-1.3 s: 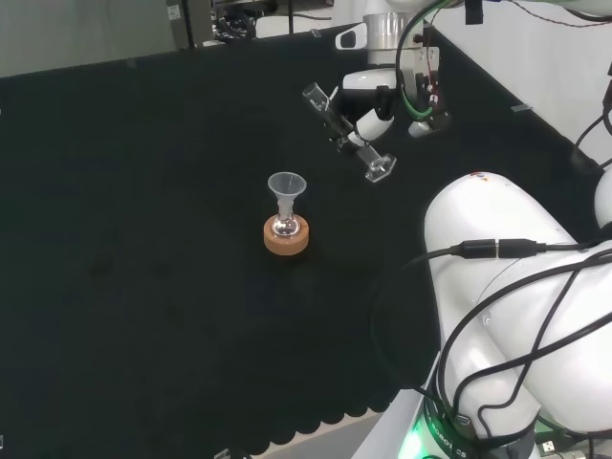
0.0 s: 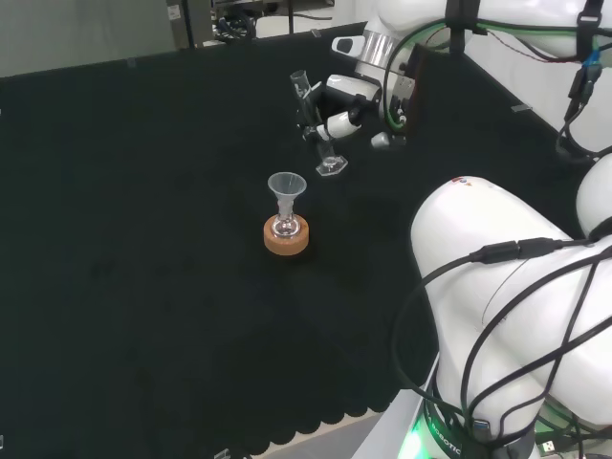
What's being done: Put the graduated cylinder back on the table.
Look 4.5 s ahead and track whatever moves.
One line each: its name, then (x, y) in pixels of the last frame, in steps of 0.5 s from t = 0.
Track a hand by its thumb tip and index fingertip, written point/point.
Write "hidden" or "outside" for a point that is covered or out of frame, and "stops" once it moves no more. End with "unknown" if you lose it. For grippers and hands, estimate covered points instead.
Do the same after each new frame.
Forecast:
clear graduated cylinder: (317, 124) (304, 122) (295, 121) (297, 118) (302, 120) (307, 122) stops
white and black robot hand: (307, 134)/(302, 115) (294, 131)/(289, 113) (285, 130)/(280, 113) (286, 127)/(283, 111) (291, 128)/(288, 112) (296, 131)/(292, 113) (301, 133)/(291, 110) (304, 130)/(295, 98) (317, 119)/(310, 83) (331, 109)/(326, 69)

